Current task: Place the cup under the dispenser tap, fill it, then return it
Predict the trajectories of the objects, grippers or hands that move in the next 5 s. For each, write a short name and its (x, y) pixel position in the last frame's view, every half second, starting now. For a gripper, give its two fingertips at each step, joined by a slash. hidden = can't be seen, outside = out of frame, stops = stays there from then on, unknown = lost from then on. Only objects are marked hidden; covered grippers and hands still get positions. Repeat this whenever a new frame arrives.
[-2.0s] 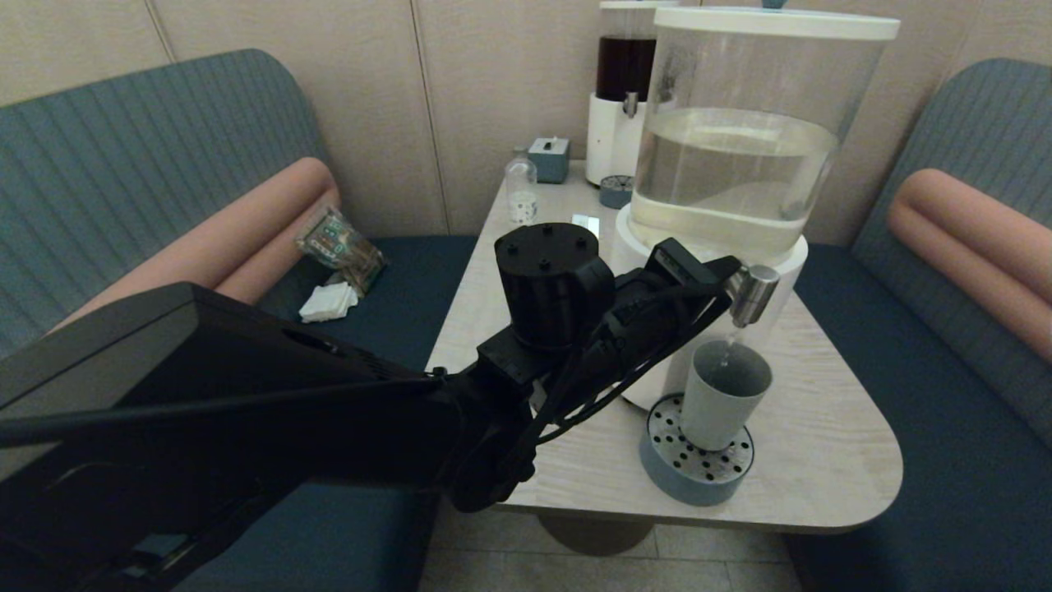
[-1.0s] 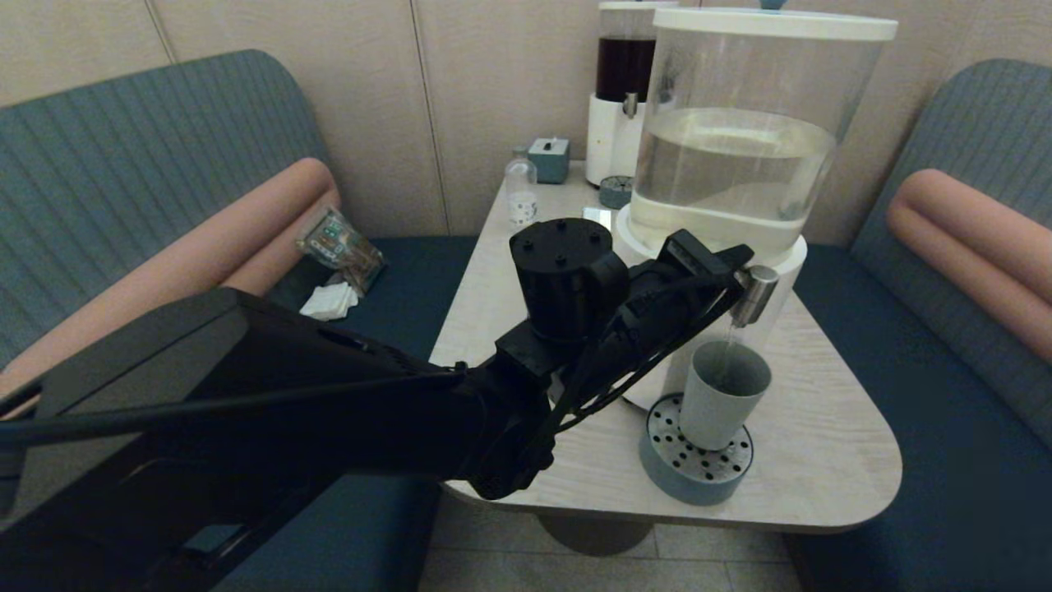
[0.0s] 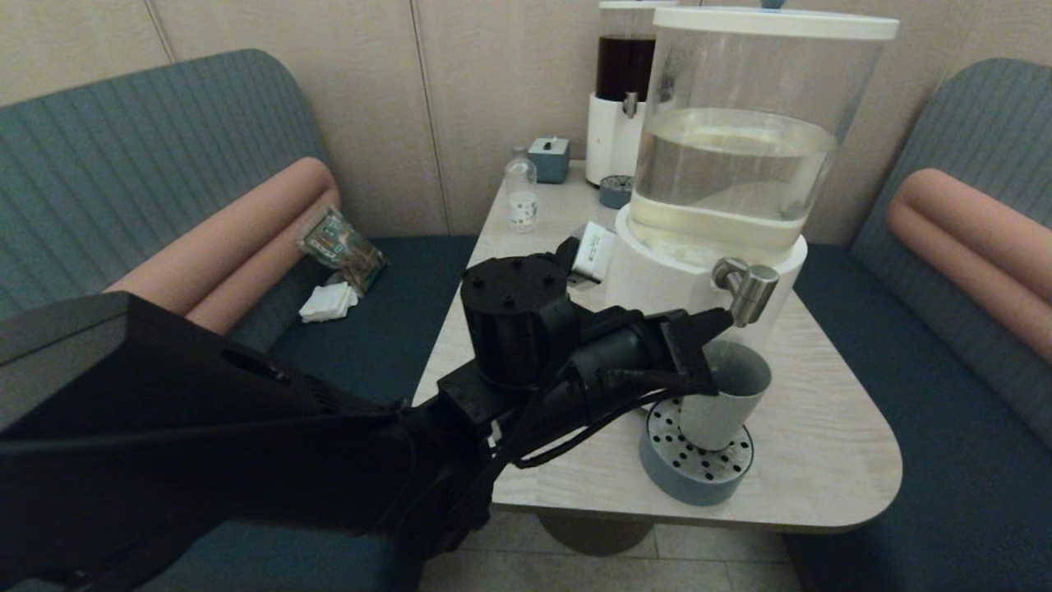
robot's left gripper: (724, 311)/(725, 310) (700, 325)/(701, 326) (682, 271)/(683, 271) (686, 258)/(688, 259) (717, 264)/(719, 265) (726, 259)/(728, 260) (729, 259)/(731, 260) (734, 255)/(735, 256) (736, 262)/(738, 262) (743, 265)/(745, 265) (742, 246)/(744, 247)

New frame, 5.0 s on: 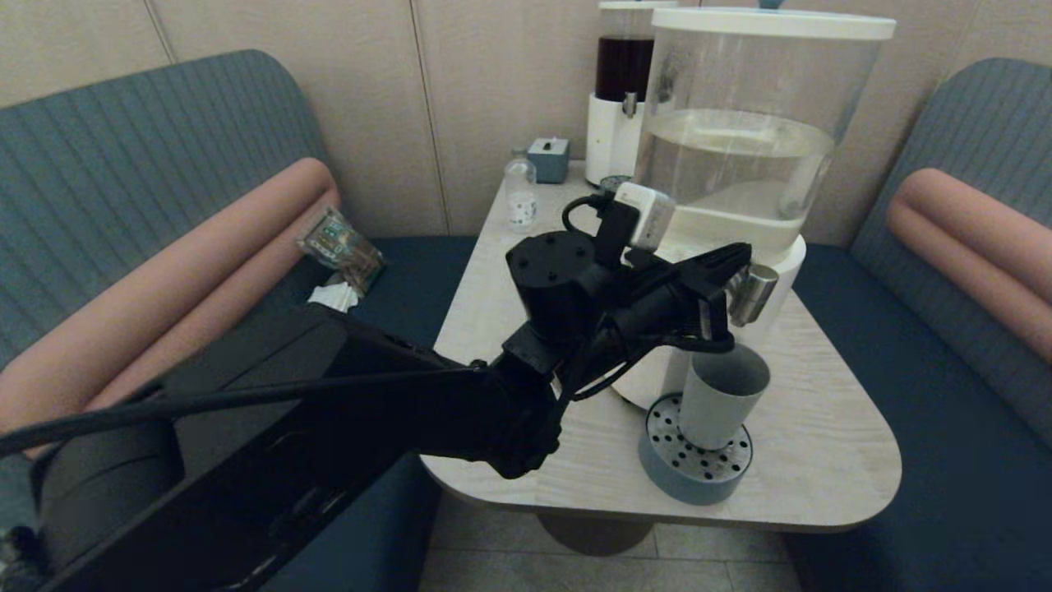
robot's left gripper: (742, 246)/(744, 247) (682, 233)/(684, 234) (471, 291)/(473, 292) (316, 360)/(317, 361) (367, 423)/(391, 477) (463, 365)/(505, 466) (548, 324)/(595, 408) (638, 358)/(686, 444) (668, 366)/(721, 444) (681, 371)/(734, 448) (693, 374)/(747, 450)

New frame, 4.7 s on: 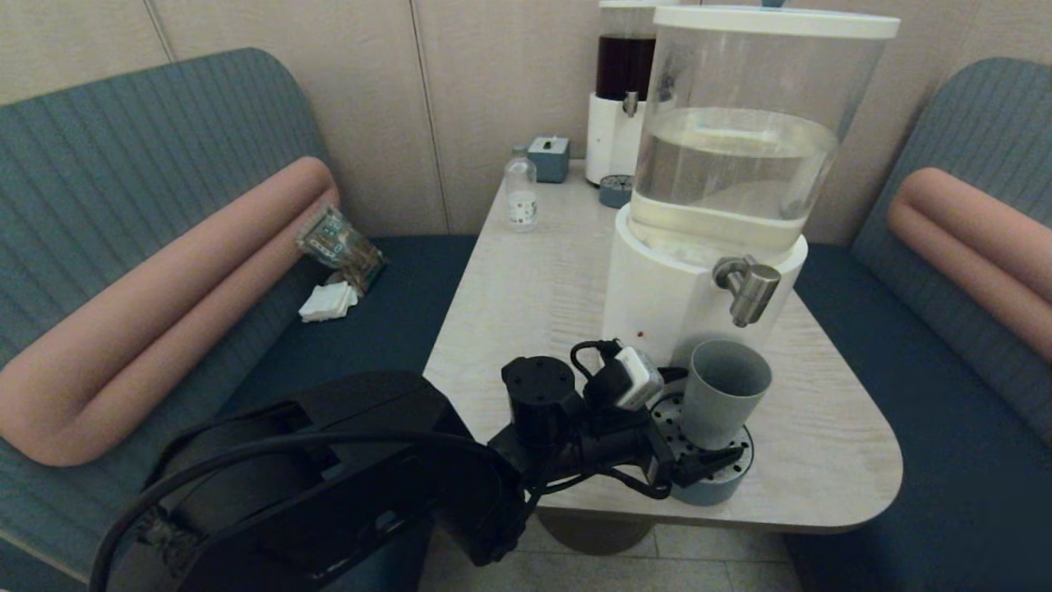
grey plastic cup: (723, 395) (723, 395) (723, 395) (727, 397) (730, 403) (657, 384) (583, 364) (519, 324) (485, 308) (491, 324) (491, 327)
robot's left gripper: (686, 370)/(740, 446) (696, 374)/(752, 449) (703, 371)/(761, 445) (713, 381)/(750, 426) (714, 385)/(750, 428) (693, 388)/(731, 434) (583, 358)/(616, 391) (483, 293)/(514, 313) (478, 297)/(506, 313) (486, 318)/(512, 334) (482, 321)/(517, 341)

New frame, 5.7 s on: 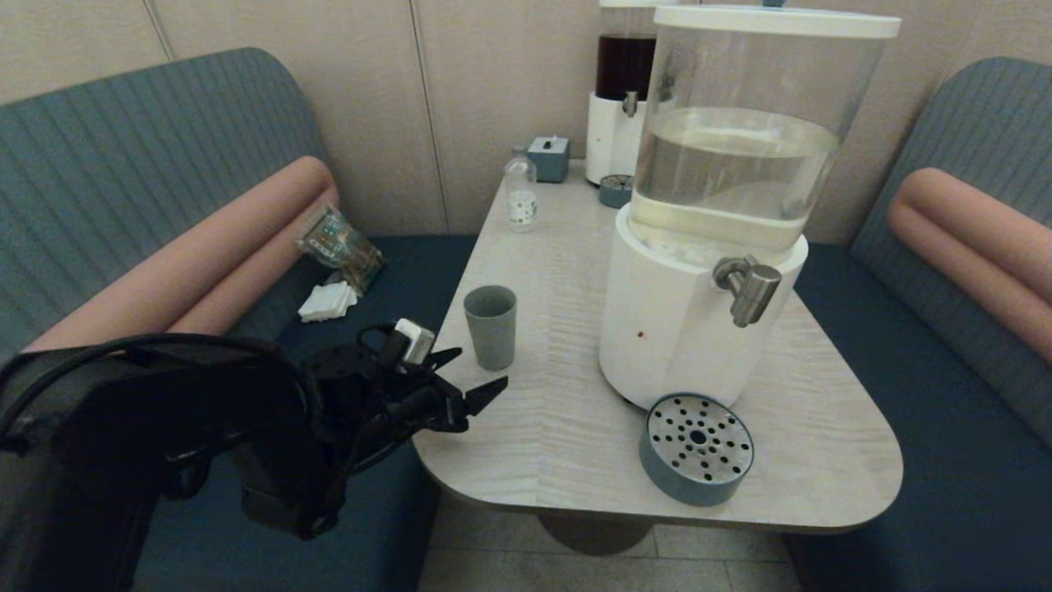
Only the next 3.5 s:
robot's left gripper: (461, 349)/(506, 376) (424, 367)/(459, 389) (317, 302)/(318, 302) outside outside outside stops

